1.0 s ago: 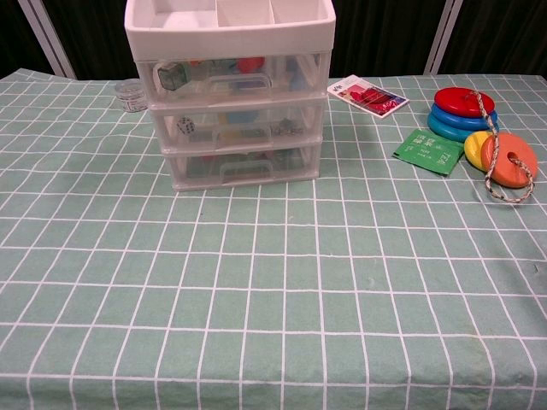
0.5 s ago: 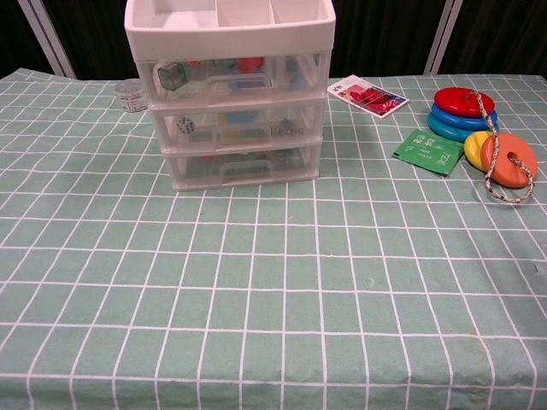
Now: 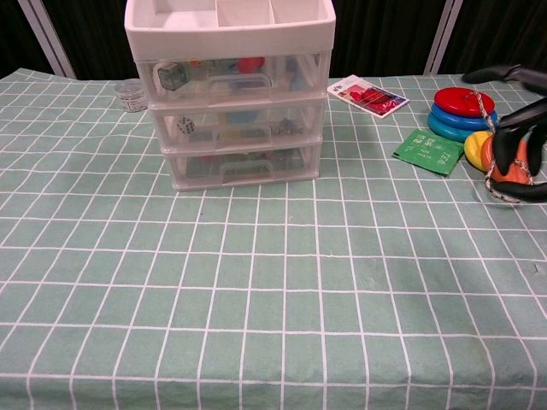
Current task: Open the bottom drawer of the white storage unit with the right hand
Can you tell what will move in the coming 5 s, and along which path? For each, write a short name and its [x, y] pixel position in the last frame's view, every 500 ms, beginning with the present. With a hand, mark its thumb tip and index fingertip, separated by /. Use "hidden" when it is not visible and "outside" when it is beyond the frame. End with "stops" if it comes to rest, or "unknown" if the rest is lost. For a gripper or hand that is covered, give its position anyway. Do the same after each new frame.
light blue cube: [242, 112] [242, 112] [241, 112] [239, 111] [237, 113] [237, 126] [236, 129] [236, 129] [238, 138] [239, 151] [240, 156]
clear plastic drawer: [238, 111] [238, 111] [238, 111] [235, 109] [232, 112] [232, 129] [232, 132] [232, 132] [232, 143] [235, 157] [236, 162]
white die: [185, 126] [185, 126] [185, 125] [182, 124] [180, 127] [176, 146] [175, 149] [175, 149] [174, 159] [174, 177] [174, 184]
right robot hand: [493, 185]/[463, 79] [297, 181]/[279, 126] [238, 176]/[232, 143] [218, 168]/[211, 139] [222, 174]/[209, 144] [232, 217]/[218, 171] [266, 223]/[232, 145] [291, 177]/[268, 110] [303, 190]/[271, 149] [326, 206]/[282, 140] [329, 192]/[261, 107]

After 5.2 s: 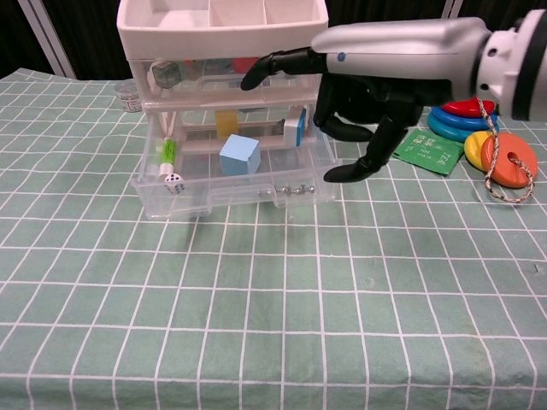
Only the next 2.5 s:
light blue cube: [240, 156] [240, 156] [243, 143] [284, 99] [409, 154] [396, 208]
right robot hand: [325, 178]/[244, 87] [275, 149]/[192, 111] [266, 156]/[209, 135] [297, 113]/[264, 92] [422, 166]/[390, 140] [412, 215]/[357, 173]

